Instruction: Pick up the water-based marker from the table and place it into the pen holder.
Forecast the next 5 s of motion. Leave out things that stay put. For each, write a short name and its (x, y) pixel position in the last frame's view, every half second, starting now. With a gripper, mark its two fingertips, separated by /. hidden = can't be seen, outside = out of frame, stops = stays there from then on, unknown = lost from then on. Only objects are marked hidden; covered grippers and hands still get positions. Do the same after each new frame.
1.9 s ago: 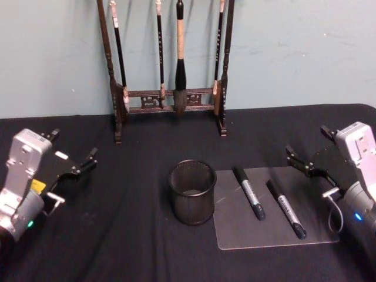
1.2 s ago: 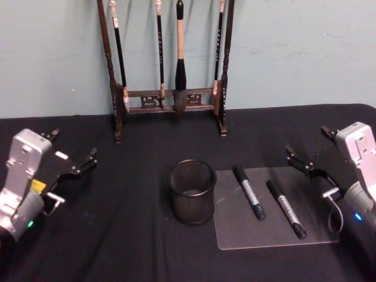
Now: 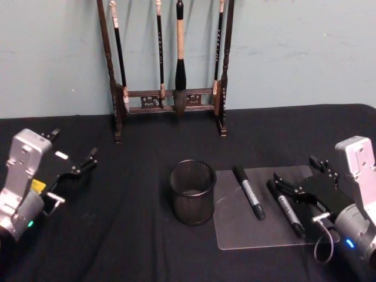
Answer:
black marker with white label: (286, 209) (286, 209) (286, 209) (286, 209) (286, 209) (286, 209) (286, 209) (288, 208) (289, 208) (291, 205) (288, 183)
robot's right gripper: (278, 175)/(313, 161) (275, 186)/(309, 172) (272, 195)/(305, 181) (269, 197)/(301, 184) (268, 199)/(300, 186) (268, 199)/(299, 186) (267, 200)/(299, 186) (272, 197)/(294, 188) (280, 195)/(288, 191) (280, 195)/(288, 191) (281, 171)/(289, 168)

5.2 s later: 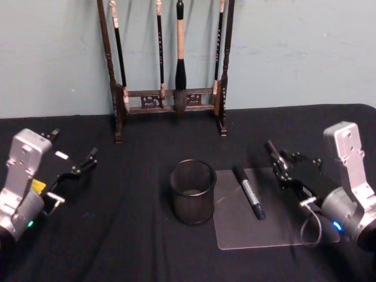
black marker with white label: (286, 169) (255, 151) (225, 133) (203, 136) (186, 142) (181, 145) (180, 149) (182, 165) (184, 180) (184, 183) (184, 183)
robot's right gripper: (276, 158)/(284, 154) (247, 125)/(255, 120) (213, 121)/(220, 115) (190, 127)/(196, 120) (172, 132)/(178, 125) (167, 138)/(173, 131) (167, 137)/(173, 131) (161, 143)/(177, 125) (157, 148)/(182, 121) (176, 140)/(203, 114) (205, 141)/(234, 119)

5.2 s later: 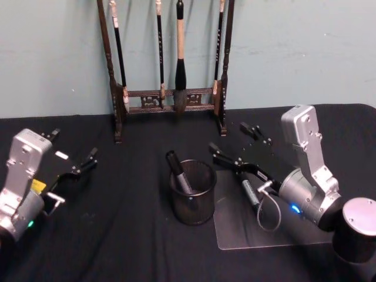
robot's right gripper: (213, 147)/(243, 127) (223, 159)/(254, 142) (226, 168)/(257, 152) (227, 172)/(257, 158) (226, 175)/(257, 162) (226, 179)/(256, 167) (226, 182)/(256, 170) (225, 183)/(256, 171) (225, 183)/(255, 171) (230, 180)/(249, 173) (237, 178)/(244, 175)

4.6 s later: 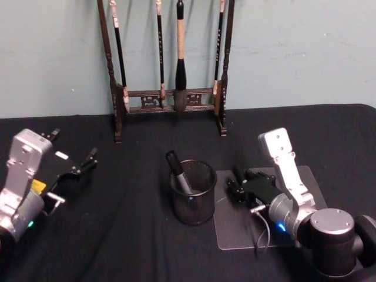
black marker with white label: (249, 193) (246, 193) (245, 181) (231, 154) (207, 122) (189, 125) (187, 128) (187, 128) (195, 180) (189, 182) (189, 182)
robot's right gripper: (232, 180)/(248, 174) (237, 178)/(244, 175) (236, 173)/(244, 171) (228, 128)/(236, 125) (196, 111)/(203, 108) (177, 116)/(185, 112) (176, 118)/(184, 114) (176, 118)/(184, 114) (170, 120)/(189, 110) (164, 124)/(195, 108) (172, 118)/(203, 103)

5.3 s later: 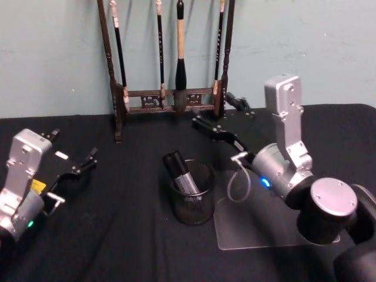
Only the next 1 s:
robot's right gripper: (195, 112)/(229, 98) (227, 135)/(261, 124) (227, 135)/(261, 124)

